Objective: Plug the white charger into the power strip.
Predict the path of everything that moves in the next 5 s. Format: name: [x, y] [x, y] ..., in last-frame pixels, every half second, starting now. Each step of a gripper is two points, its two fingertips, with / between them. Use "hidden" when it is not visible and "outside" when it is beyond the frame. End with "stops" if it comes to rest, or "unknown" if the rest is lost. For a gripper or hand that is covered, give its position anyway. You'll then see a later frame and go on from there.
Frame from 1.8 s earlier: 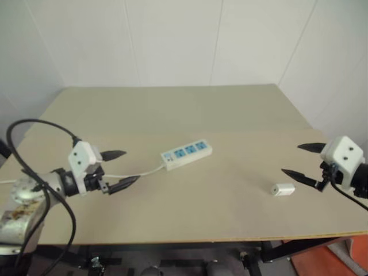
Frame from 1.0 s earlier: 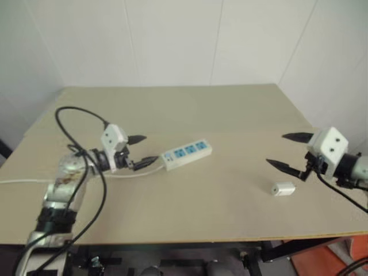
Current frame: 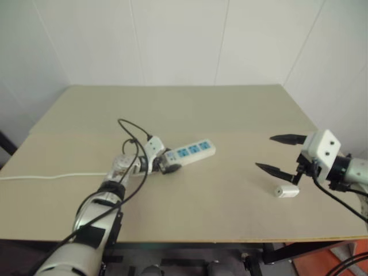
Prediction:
white power strip with blue sockets: [190, 154] [193, 161] [198, 172] [200, 178] [202, 181] [204, 181] [205, 181] [206, 184] [210, 189] [213, 189] [213, 188]
left gripper: [173, 150]/[182, 166] [174, 157]/[183, 174] [178, 164]/[186, 184] [183, 164]/[189, 186] [184, 169]/[189, 192] [187, 170]/[191, 191] [187, 171]/[192, 191] [188, 173]/[192, 193] [192, 177]/[195, 198] [194, 177]/[198, 198] [195, 177]/[198, 198]
right gripper: [269, 138]/[255, 163] [271, 138]/[256, 164] [271, 137]/[256, 163] [269, 137]/[255, 163] [268, 138]/[254, 164] [267, 138]/[254, 164] [267, 137]/[254, 163] [275, 143]/[264, 169] [279, 161]/[277, 186] [278, 174]/[282, 198] [279, 181]/[283, 204]

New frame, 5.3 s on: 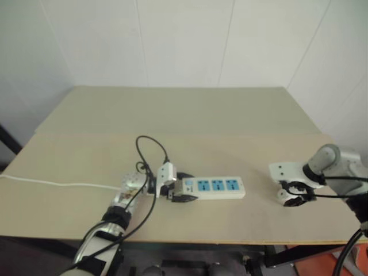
white charger: [290, 194] [289, 194] [278, 188] [231, 169] [202, 169] [200, 175] [200, 176] [201, 177] [204, 180] [207, 181] [209, 182]
right gripper: [280, 183]/[283, 206] [280, 185]/[282, 205] [270, 184]/[270, 196] [225, 162]/[221, 173] [197, 162]/[193, 170] [195, 169]/[191, 177] [195, 169]/[191, 178] [197, 170]/[193, 179] [200, 172]/[197, 182] [202, 173]/[198, 183] [204, 174]/[200, 184]

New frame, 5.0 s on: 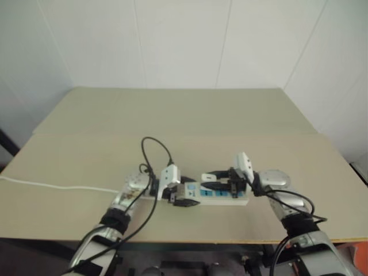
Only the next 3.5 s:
white power strip with blue sockets: [216, 194] [210, 193] [208, 193] [208, 193] [208, 193] [209, 193] stops
white charger: [209, 182] [202, 181] [199, 182] [199, 182] [199, 183] [200, 182] stops
left gripper: [197, 182]/[201, 203] [191, 181]/[194, 202] [189, 181]/[193, 203] [189, 182]/[193, 203] [189, 182]/[193, 203] [178, 180]/[181, 203] [161, 175]/[161, 201] [148, 172]/[149, 201]
right gripper: [204, 174]/[200, 184] [198, 173]/[194, 184] [195, 174]/[191, 185] [195, 175]/[191, 188] [194, 175]/[192, 197] [211, 174]/[209, 198] [239, 170]/[236, 194] [256, 168]/[252, 193]

